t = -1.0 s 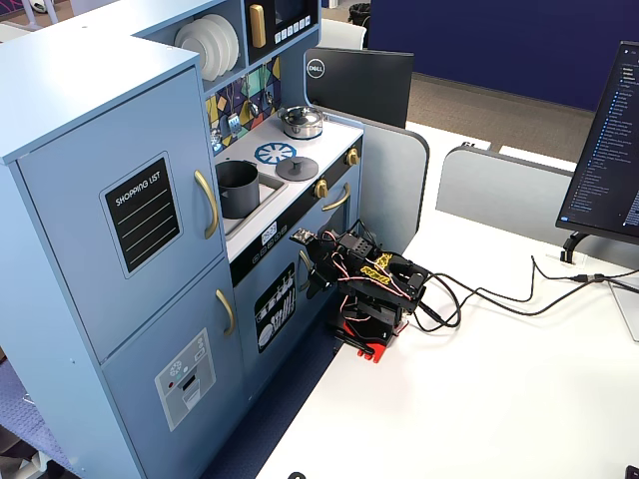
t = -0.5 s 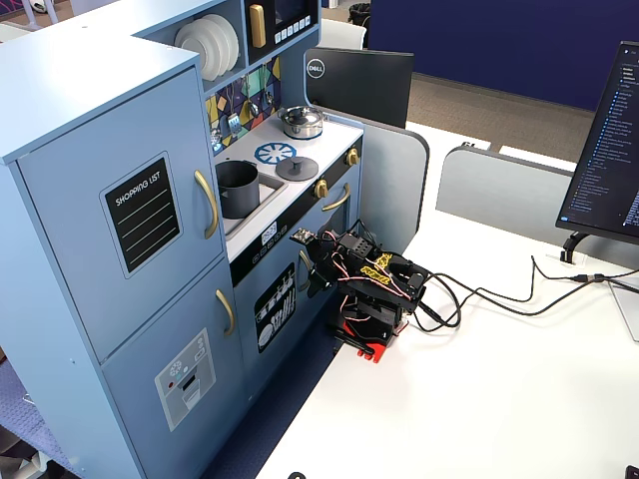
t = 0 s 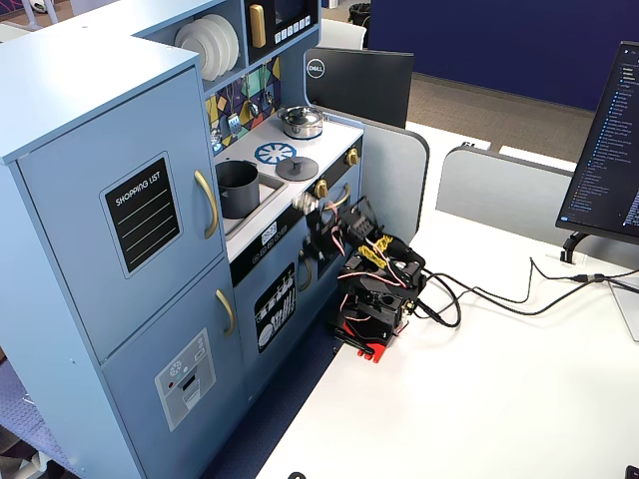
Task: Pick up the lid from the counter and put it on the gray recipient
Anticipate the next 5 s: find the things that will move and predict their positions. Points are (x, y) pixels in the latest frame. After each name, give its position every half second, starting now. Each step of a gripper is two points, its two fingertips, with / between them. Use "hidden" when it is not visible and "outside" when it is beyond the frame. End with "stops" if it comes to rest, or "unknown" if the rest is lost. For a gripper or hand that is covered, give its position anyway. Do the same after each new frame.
gray pot lid: (297, 169) (297, 169) (297, 169) (297, 168) (297, 167) (297, 164) (273, 134) (245, 146) (236, 165) (235, 168) (235, 171)
black robot gripper: (301, 260)/(304, 257) (297, 194)/(302, 190) (290, 170)/(298, 165) (287, 168)/(298, 163) (289, 165)/(298, 161) (290, 162)/(298, 158) (267, 131)/(274, 127) (238, 143)/(244, 138) (227, 163)/(232, 158) (225, 167)/(230, 162) (223, 172)/(233, 165)

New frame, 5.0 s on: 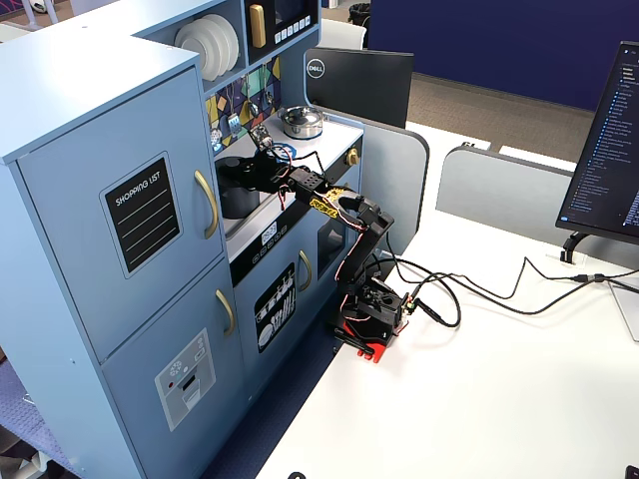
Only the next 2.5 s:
black robot gripper: (223, 172)/(233, 165) (225, 175)/(239, 165) (252, 202)/(260, 193) (298, 272)/(301, 268) (310, 294)/(313, 291) (310, 293)/(313, 290)

